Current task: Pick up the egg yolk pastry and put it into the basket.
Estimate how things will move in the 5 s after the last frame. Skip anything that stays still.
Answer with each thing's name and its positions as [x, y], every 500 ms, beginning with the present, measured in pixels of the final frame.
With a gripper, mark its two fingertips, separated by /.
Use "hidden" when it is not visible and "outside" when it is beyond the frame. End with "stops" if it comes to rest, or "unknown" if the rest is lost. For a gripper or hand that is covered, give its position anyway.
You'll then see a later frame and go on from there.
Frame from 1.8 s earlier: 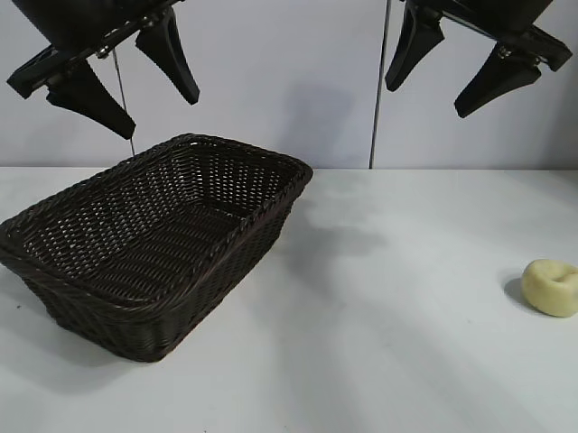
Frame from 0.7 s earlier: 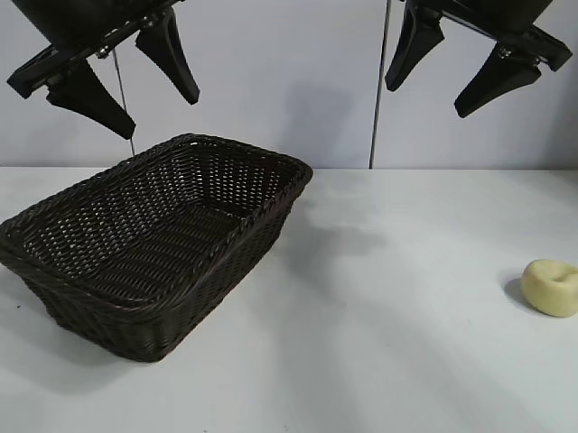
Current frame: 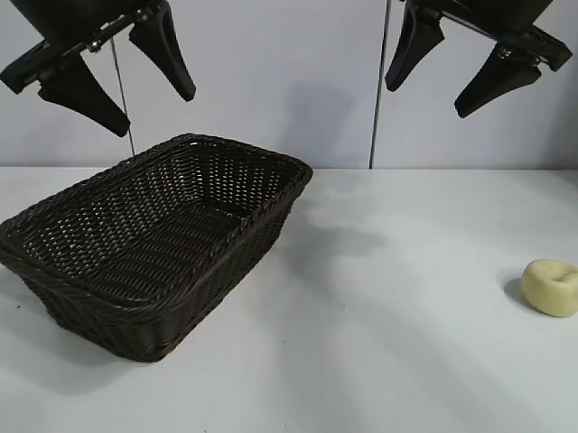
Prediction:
dark brown wicker basket: [155, 244] [155, 244] [155, 244] [155, 244] [155, 244] [155, 244] [158, 243] [166, 242] [190, 233] [221, 206] [220, 176]
robot's left gripper: [149, 136]/[194, 113] [66, 88]/[123, 62] outside/[63, 144] outside/[30, 223] outside/[39, 222] [2, 323]/[57, 283] [36, 339]/[64, 316] [50, 329]/[60, 320] [61, 299]/[72, 290] [92, 250]/[103, 242] [79, 201]/[90, 196]

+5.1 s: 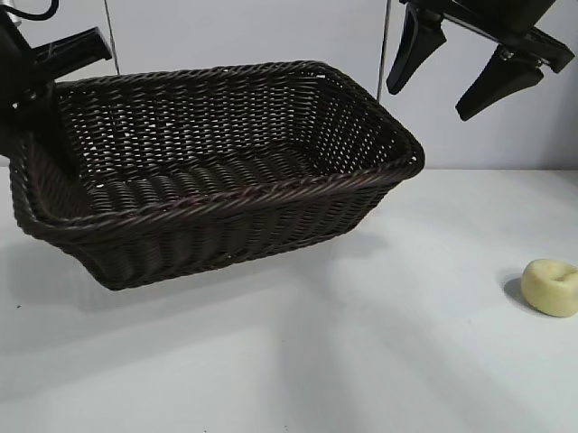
dark brown wicker basket: [214, 172] [235, 203] [246, 249] [245, 253] stops
robot's left gripper: [68, 192]/[79, 187] [112, 199]/[122, 196] [143, 246]/[152, 243] [134, 252]/[165, 244] [125, 246]/[167, 235] [109, 155]/[154, 141] [110, 80]/[157, 58] [133, 81]/[180, 58] [133, 150]/[181, 130] stops
robot's right gripper: [399, 105]/[445, 123] [399, 105]/[445, 123] [399, 105]/[446, 123] [399, 105]/[446, 123] [399, 105]/[446, 123] [400, 106]/[446, 123] [400, 107]/[446, 124] [400, 107]/[446, 125] [400, 107]/[446, 125] [401, 109]/[447, 127] [460, 131]/[511, 138]

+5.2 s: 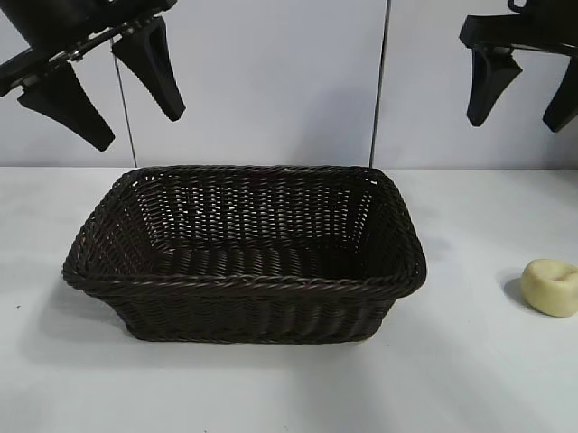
yellow egg yolk pastry: [552, 288] [552, 288] [552, 288] [552, 288] [554, 287] [556, 271] [557, 220] [544, 152] [475, 119] [410, 123] [346, 127]
robot's right gripper: [484, 134]/[536, 139] [503, 157]/[557, 160] [506, 229]/[558, 229] [527, 293]/outside [561, 314]/outside [571, 312]/[575, 311] [574, 246]/[576, 246] [551, 174]/[554, 174] [484, 140]/[487, 140] [439, 133]/[442, 134] [342, 145]/[344, 146]

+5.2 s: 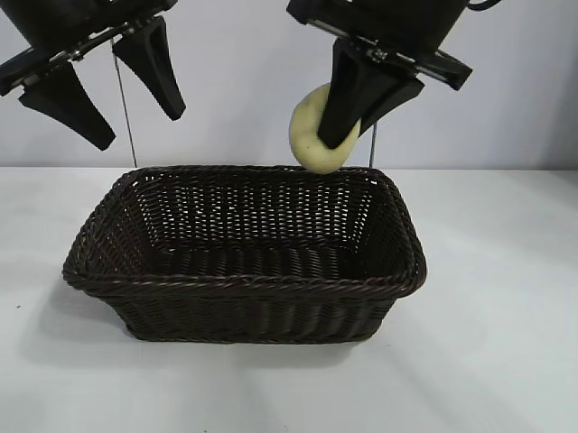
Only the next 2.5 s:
yellow egg yolk pastry: [325, 128] [298, 182] [289, 238] [287, 269] stops
robot's right gripper: [323, 154]/[326, 155] [293, 215]/[296, 216] [281, 224]/[314, 227] [283, 232]/[326, 236] [339, 199]/[380, 209] [397, 144]/[439, 159]

